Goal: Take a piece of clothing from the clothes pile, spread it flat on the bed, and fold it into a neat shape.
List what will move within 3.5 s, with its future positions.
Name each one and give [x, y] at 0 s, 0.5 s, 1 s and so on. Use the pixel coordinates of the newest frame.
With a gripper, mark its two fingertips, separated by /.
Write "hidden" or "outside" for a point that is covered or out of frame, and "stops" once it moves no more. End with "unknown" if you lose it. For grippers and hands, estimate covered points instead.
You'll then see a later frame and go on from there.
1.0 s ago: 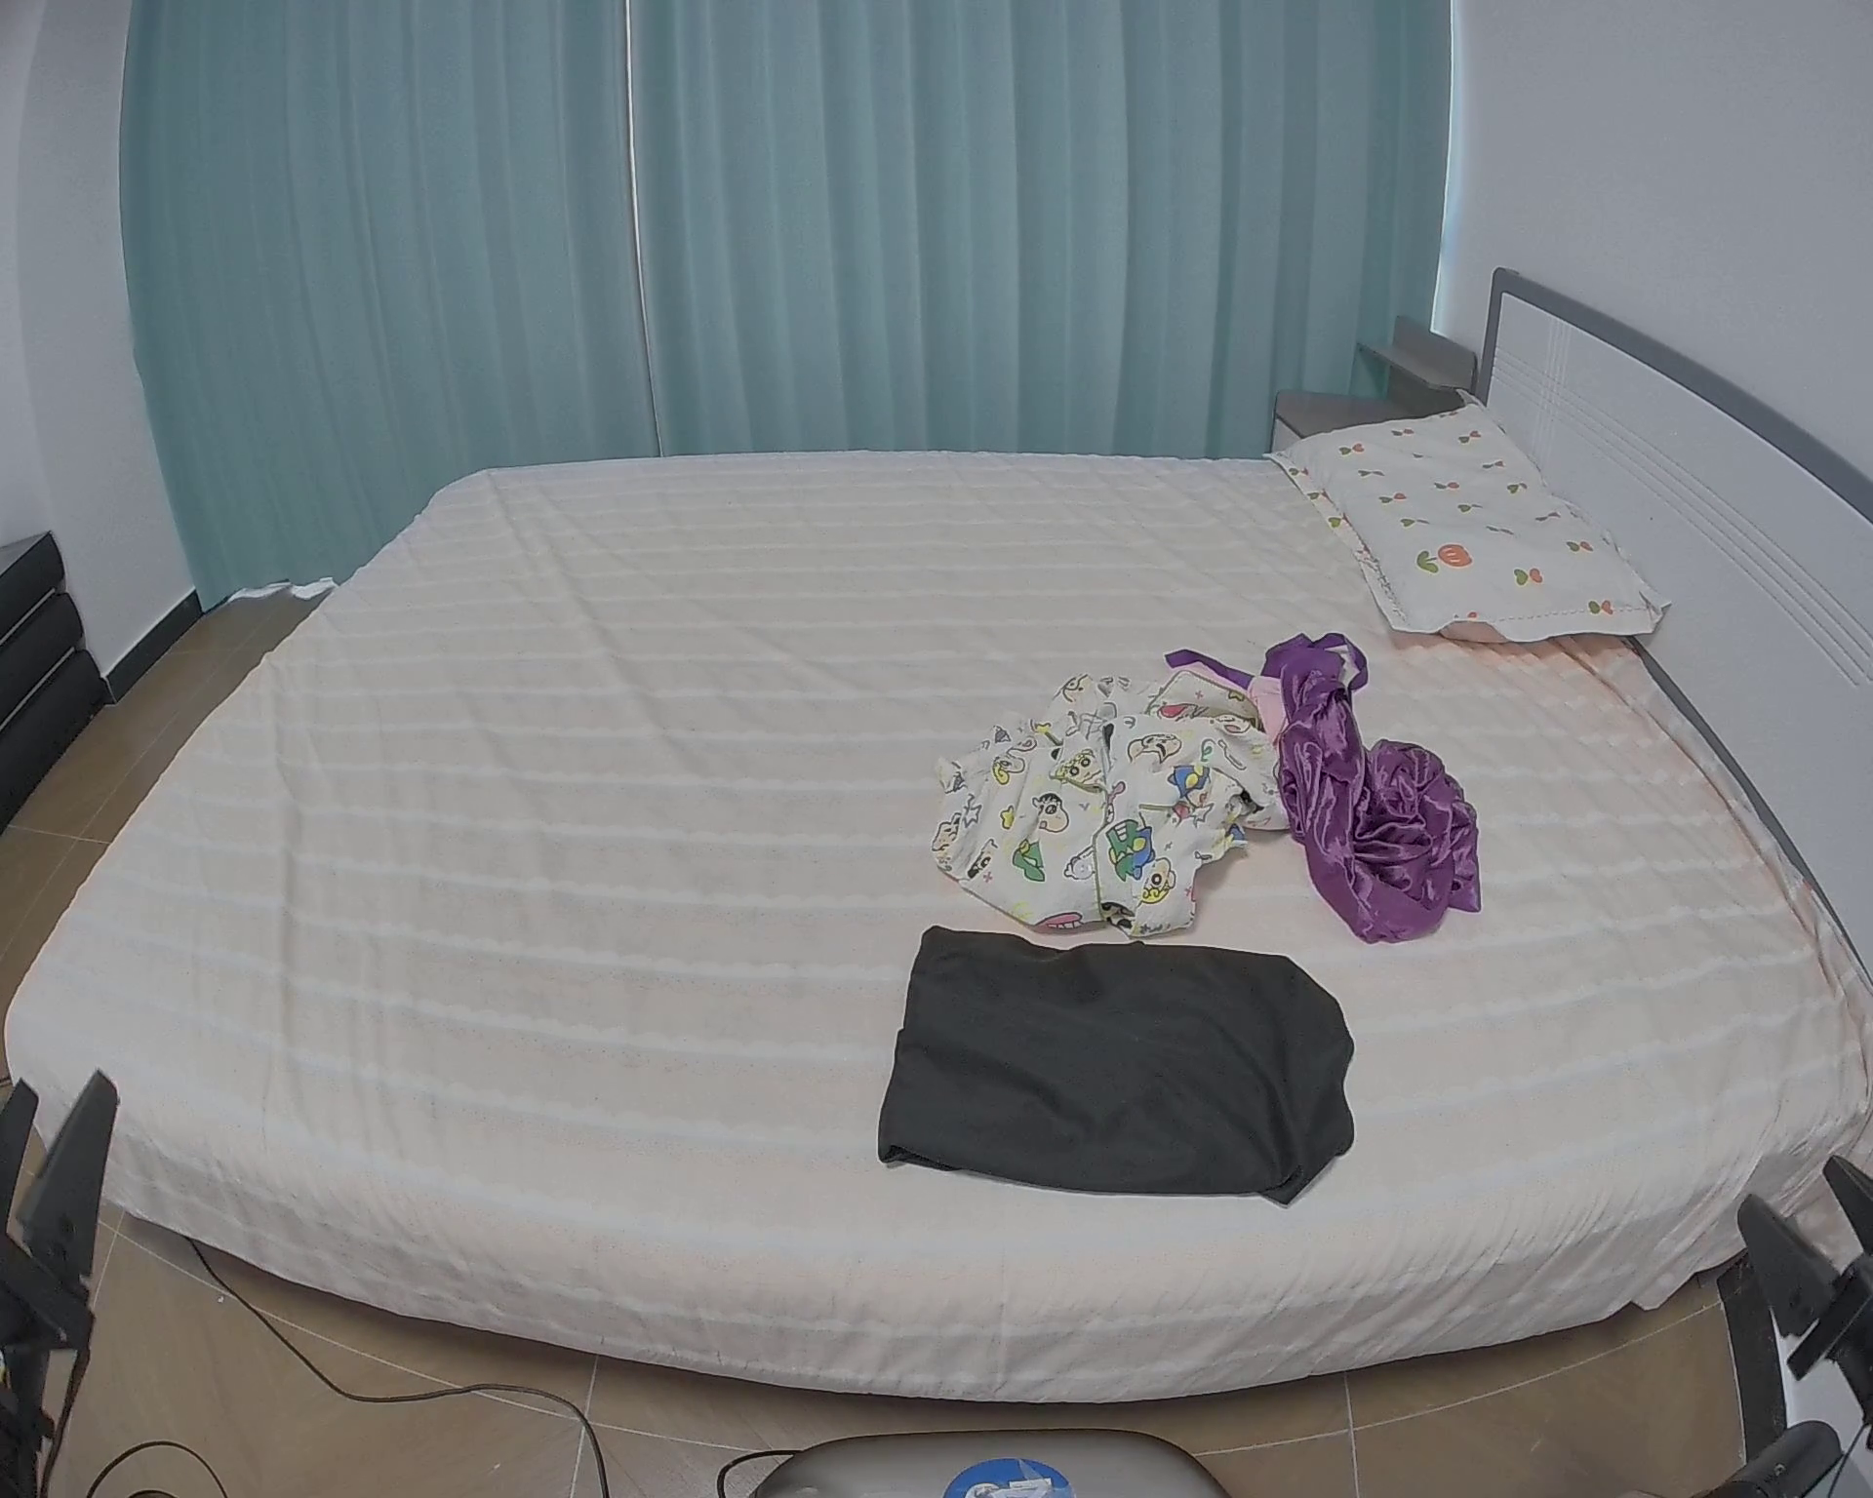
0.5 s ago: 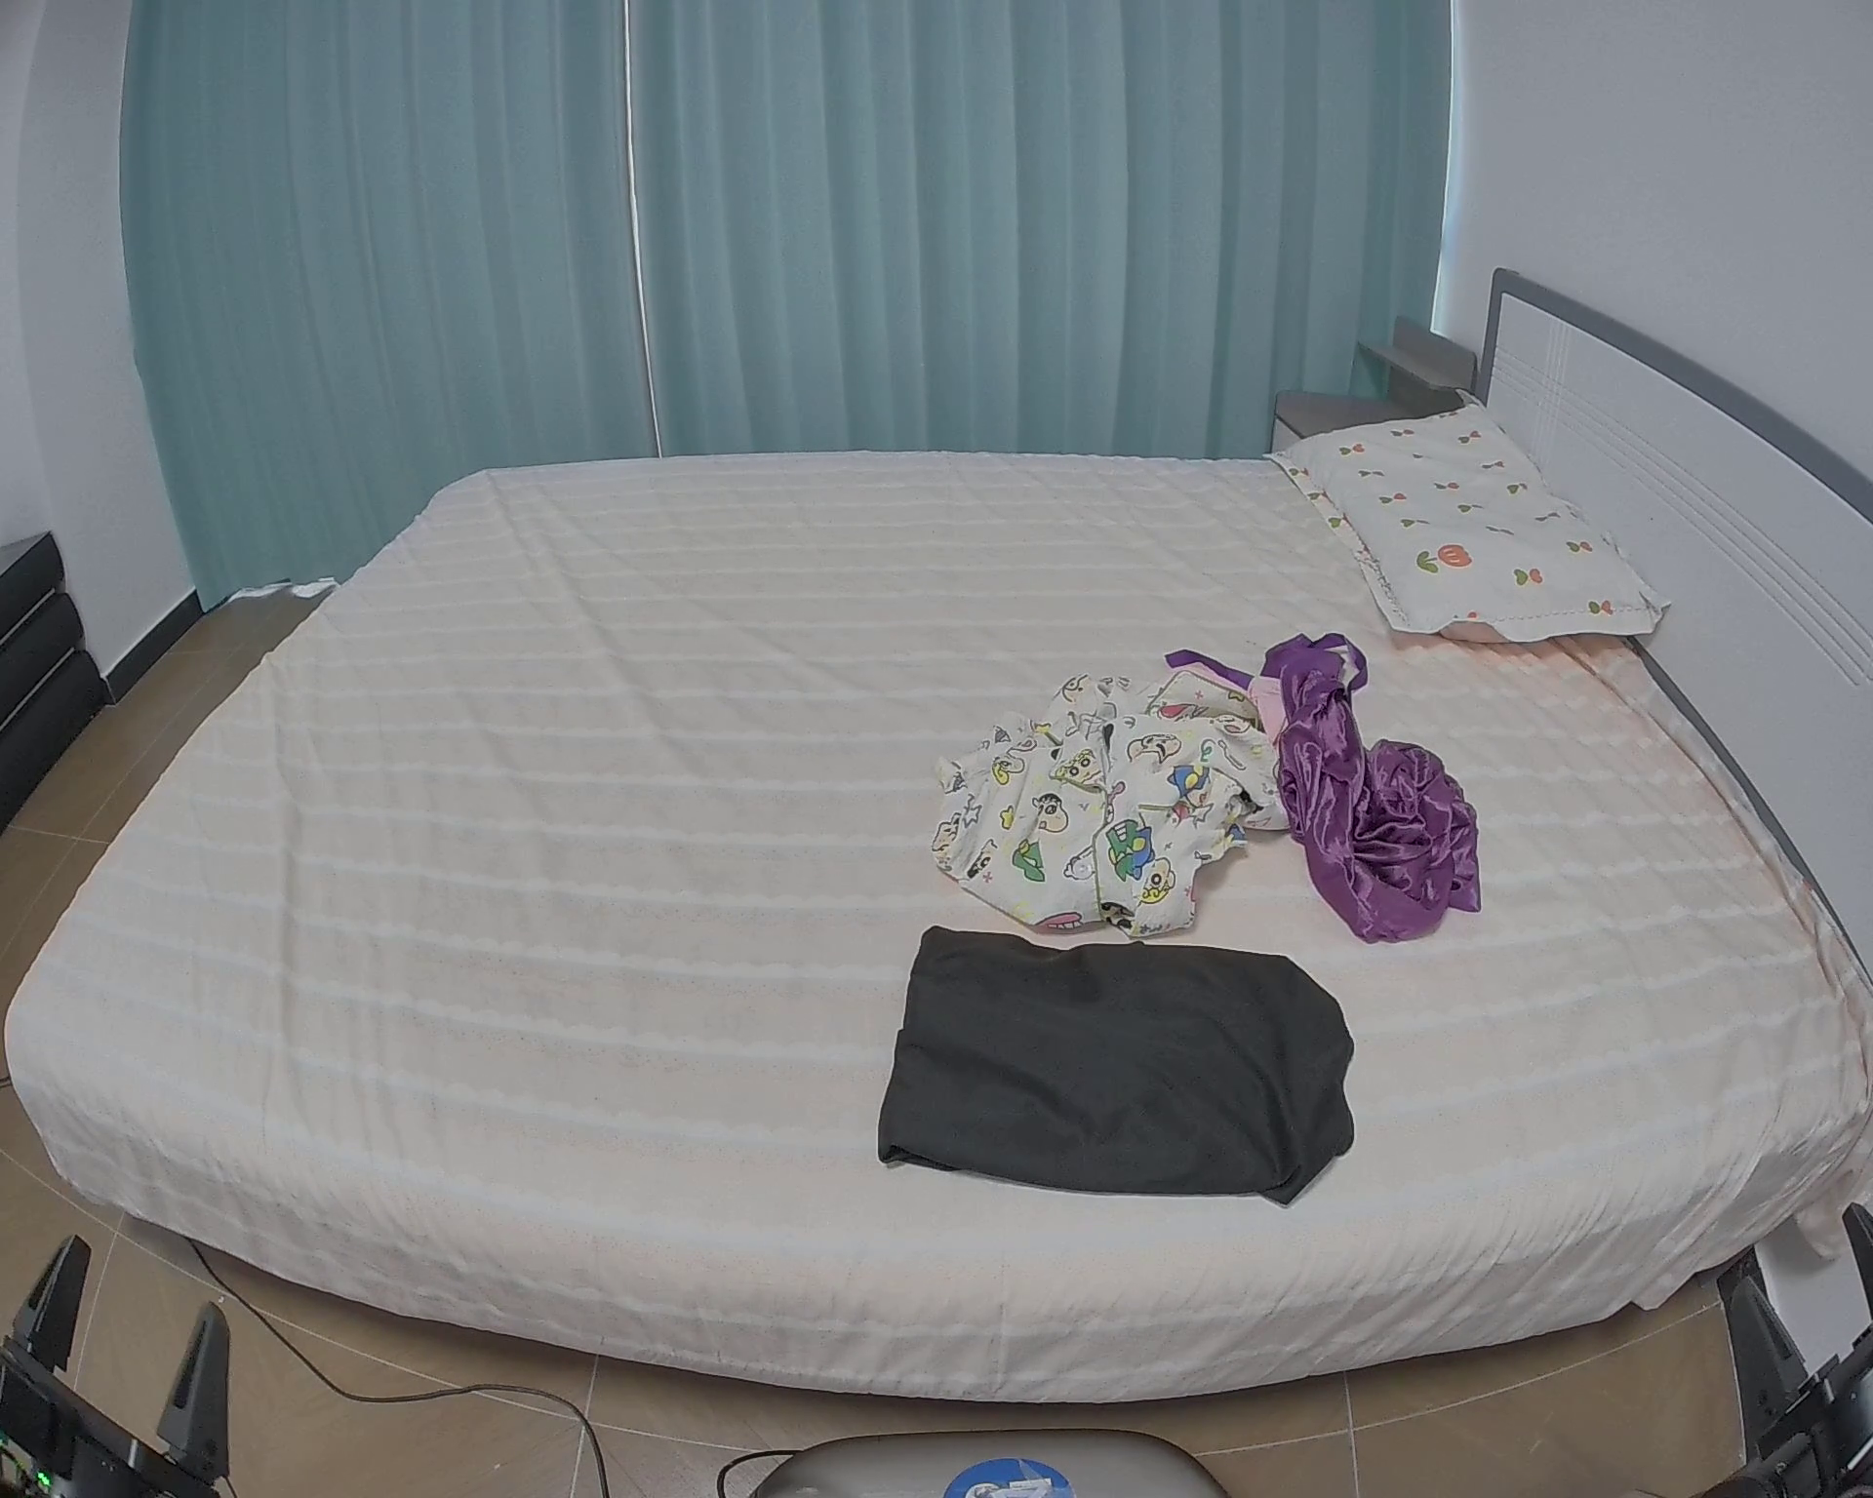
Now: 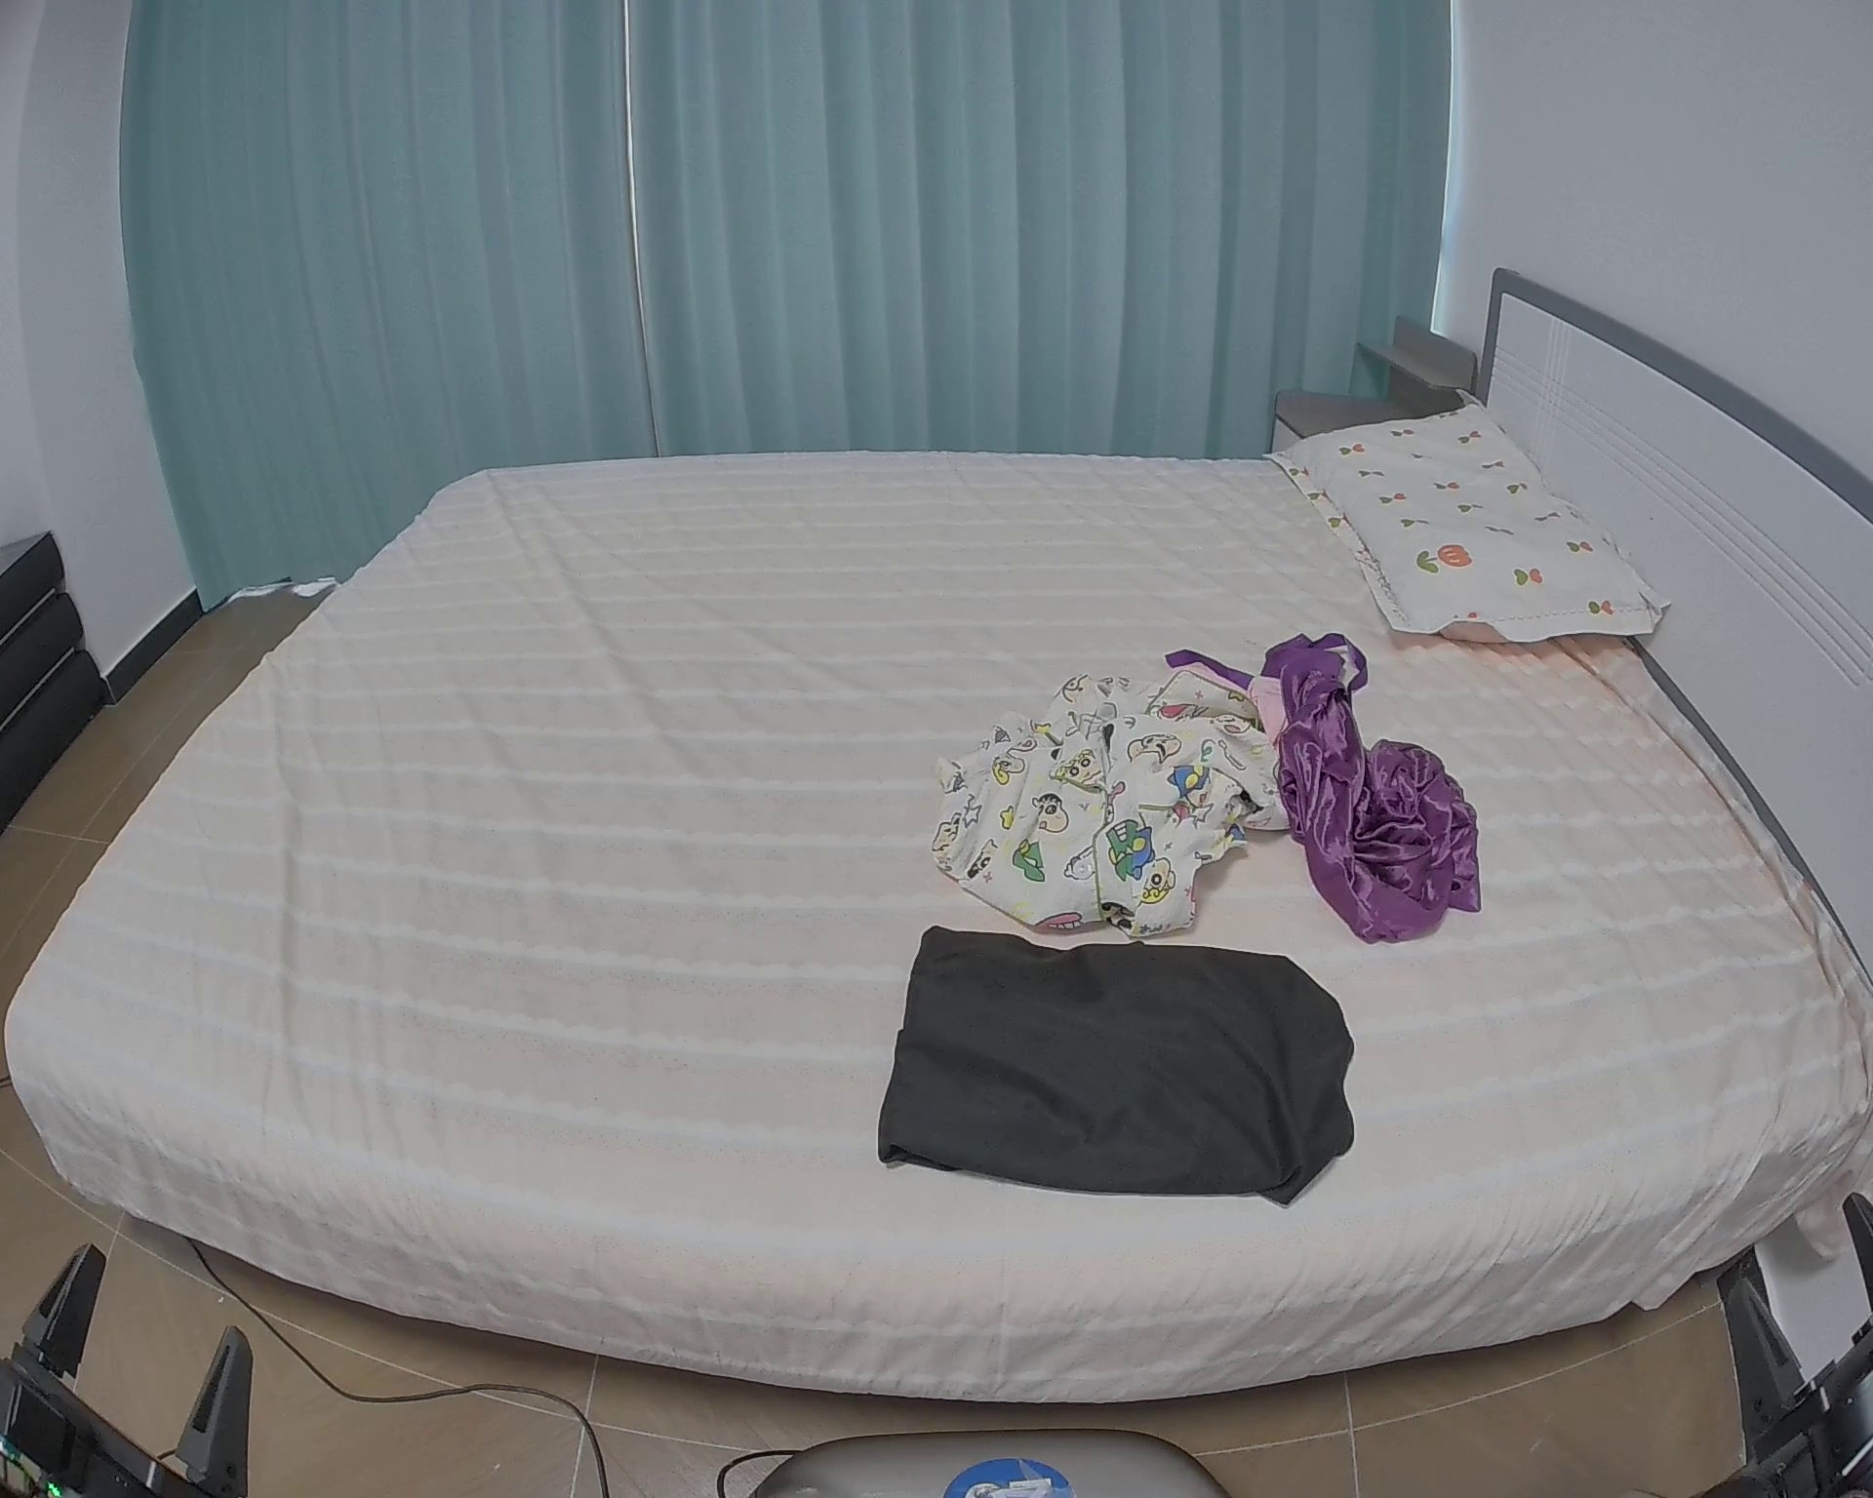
robot's right gripper: [1752, 1272]/[1853, 1198] [1758, 1265]/[1861, 1188] [1760, 1263]/[1867, 1173] [1762, 1261]/[1849, 1194] [1787, 1234]/outside [1767, 1253]/outside stops

